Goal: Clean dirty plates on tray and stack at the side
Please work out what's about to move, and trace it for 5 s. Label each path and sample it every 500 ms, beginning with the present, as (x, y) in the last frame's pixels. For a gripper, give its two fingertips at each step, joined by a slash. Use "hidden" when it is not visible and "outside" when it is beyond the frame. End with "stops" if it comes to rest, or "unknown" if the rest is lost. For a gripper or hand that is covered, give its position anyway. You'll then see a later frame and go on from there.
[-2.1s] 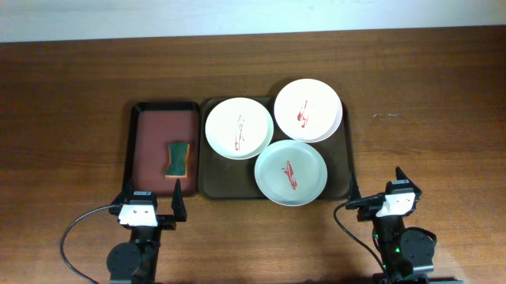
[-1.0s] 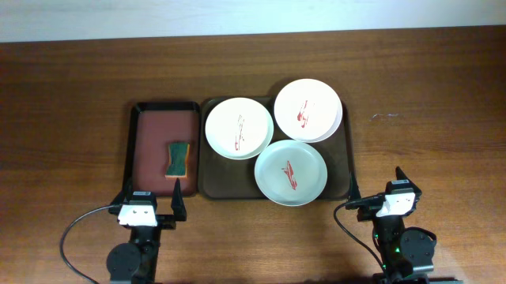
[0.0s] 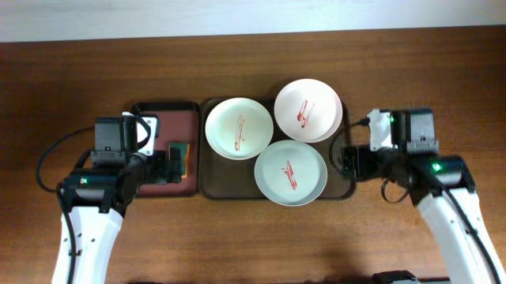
green and orange sponge: (178, 159) (178, 159) (177, 160) (177, 160) (172, 134) (166, 103) (170, 122) (173, 140) (212, 142) (276, 165) (264, 163)
robot's left gripper: (139, 160)/(179, 159) (167, 162)/(190, 161) (182, 166)/(182, 166) (182, 166)/(182, 166) (174, 133)/(174, 133) (155, 92)/(155, 92) (155, 90)/(155, 90) (172, 128)/(172, 128) (204, 151)/(204, 151) (292, 176)/(292, 176) (275, 171)/(275, 171)
robot's right gripper: (339, 160)/(377, 155) (333, 157)/(370, 152) (334, 157)/(359, 154) (322, 172)/(326, 172) (321, 174)/(321, 174) stops

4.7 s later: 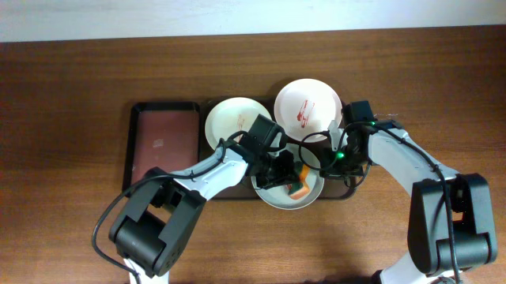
green and orange sponge: (298, 181) (241, 151) (173, 157) stops
pale blue plate: (287, 176) (287, 176) (287, 176) (287, 176) (287, 176) (292, 172) (301, 156) (326, 135) (373, 135) (395, 140) (395, 140)
cream white plate: (239, 128) (239, 128) (239, 128) (239, 128) (239, 128) (239, 128) (239, 128) (239, 128) (239, 128) (239, 128) (244, 144)
robot's left gripper: (296, 183)/(296, 183) (242, 153)/(242, 153) (167, 160)/(185, 159) (178, 155)/(178, 155) (177, 175)/(179, 174) (161, 165)/(196, 162) stops
robot's right gripper: (321, 175)/(321, 175) (321, 175)/(321, 175) (321, 175)/(321, 175) (321, 175)/(321, 175) (321, 175)/(321, 175) (324, 180)/(324, 180) (343, 144)/(343, 144) (334, 124)/(334, 124) (434, 160)/(434, 160) (286, 131)/(300, 129) (274, 155)/(274, 155)

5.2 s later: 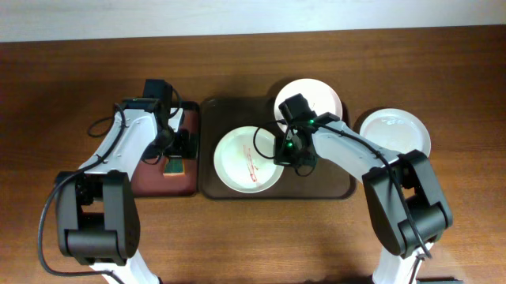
green and orange sponge: (174, 159) (176, 151) (166, 123) (158, 100) (164, 116) (193, 138) (256, 155) (265, 161) (254, 151) (265, 170) (271, 170)
cream white plate: (249, 159) (256, 158) (257, 158) (257, 158) (257, 158) (257, 158) (258, 158) stops
robot's left gripper: (162, 161)/(196, 159) (181, 171)/(181, 171) (163, 112)/(163, 112) (155, 100)/(155, 100) (160, 112)/(160, 112) (182, 149)/(182, 149) (267, 158)/(267, 158) (272, 171)/(272, 171) (247, 162)/(247, 162) (268, 176)/(268, 176) (274, 176)/(274, 176)
robot's right gripper: (281, 161)/(281, 161) (291, 159)/(291, 159) (291, 159)/(291, 159) (291, 159)/(291, 159) (291, 159)/(291, 159) (291, 159)/(291, 159) (291, 160)/(292, 160) (292, 160)/(292, 160) (292, 161)/(292, 161) stops

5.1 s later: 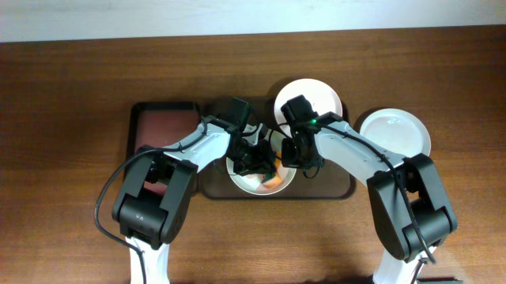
green and orange sponge: (272, 170) (200, 155) (168, 149) (170, 149) (172, 150) stops
cream white plate: (261, 161) (277, 149) (307, 137) (350, 123) (387, 113) (390, 122) (392, 131) (395, 139) stops
pinkish white plate: (308, 110) (308, 110) (308, 110) (308, 110) (308, 110) (308, 110) (308, 110) (308, 110) (308, 110) (302, 111) (281, 129)
robot's left gripper: (273, 177)/(273, 177) (224, 152)/(224, 152) (164, 153)/(164, 153) (169, 154)/(169, 154) (177, 154)/(177, 154) (172, 153)/(183, 153) (172, 151)/(188, 151) (166, 165)/(190, 164) (168, 169)/(191, 167) stops
robot's right gripper: (294, 163)/(295, 163) (294, 160)/(294, 160) (313, 124)/(313, 124) (314, 117)/(314, 117) (435, 135)/(435, 135) (390, 131)/(416, 154) (336, 133)/(364, 146) (337, 134)/(363, 146) (331, 128)/(358, 137) (325, 120)/(338, 126) (299, 148)/(299, 148)

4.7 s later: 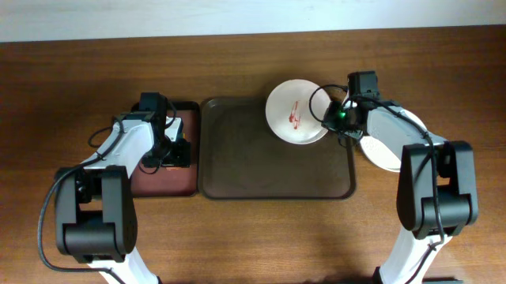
green and orange sponge: (175, 151) (175, 151) (176, 152) (176, 154) (176, 157) (167, 117) (162, 91) (161, 88) (150, 113) (169, 145) (250, 147)
pinkish white plate: (299, 111) (269, 141) (261, 147) (261, 144) (261, 144) (261, 144) (261, 144) (261, 144) (261, 144) (261, 144) (251, 154)
robot's left gripper: (168, 169)/(191, 167) (167, 169)/(192, 167) (167, 169)/(193, 167) (172, 154)/(186, 153) (180, 161)/(180, 161) (164, 111)/(164, 111) (163, 98)/(163, 98) (162, 95)/(162, 95) (151, 118)/(151, 118) (172, 153)/(172, 153) (252, 147)/(252, 147)
robot's right gripper: (328, 123)/(329, 124) (287, 151)/(298, 154) (290, 141)/(297, 141) (292, 143)/(292, 143) (292, 143)/(292, 143) (292, 144)/(292, 144) (292, 144)/(292, 144) (292, 144)/(292, 144) (292, 144)/(292, 144) (292, 145)/(292, 145) (282, 153)/(282, 153)

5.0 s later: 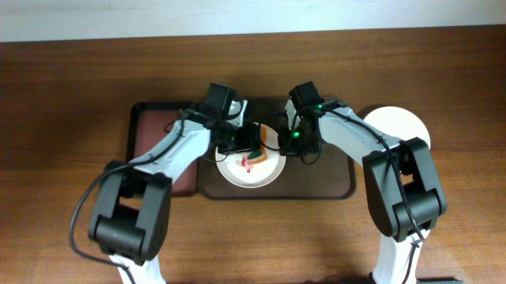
green and orange sponge: (256, 147) (235, 149) (175, 137) (177, 154) (179, 155) (180, 154) (180, 155) (181, 156) (181, 156) (180, 154) (179, 152)
pinkish white plate: (251, 155) (251, 155) (251, 155) (251, 155) (251, 155) (258, 156) (302, 125) (308, 112) (308, 112) (325, 110) (361, 121)
robot's left gripper: (256, 148)/(256, 148) (234, 153)/(234, 153) (177, 141)/(177, 141) (177, 154)/(192, 156) (176, 167)/(191, 168) (171, 167)/(194, 168) (180, 173)/(190, 173) (167, 156)/(189, 150) (169, 151)/(188, 146) (180, 144)/(181, 144) (172, 150)/(197, 148)
robot's right gripper: (282, 153)/(282, 153) (282, 153)/(282, 153) (282, 153)/(282, 153) (282, 153)/(282, 153) (282, 153)/(282, 153) (289, 154)/(289, 154) (333, 115)/(333, 115) (334, 99)/(334, 99) (334, 98)/(334, 98) (332, 100)/(332, 100) (412, 128)/(412, 128)

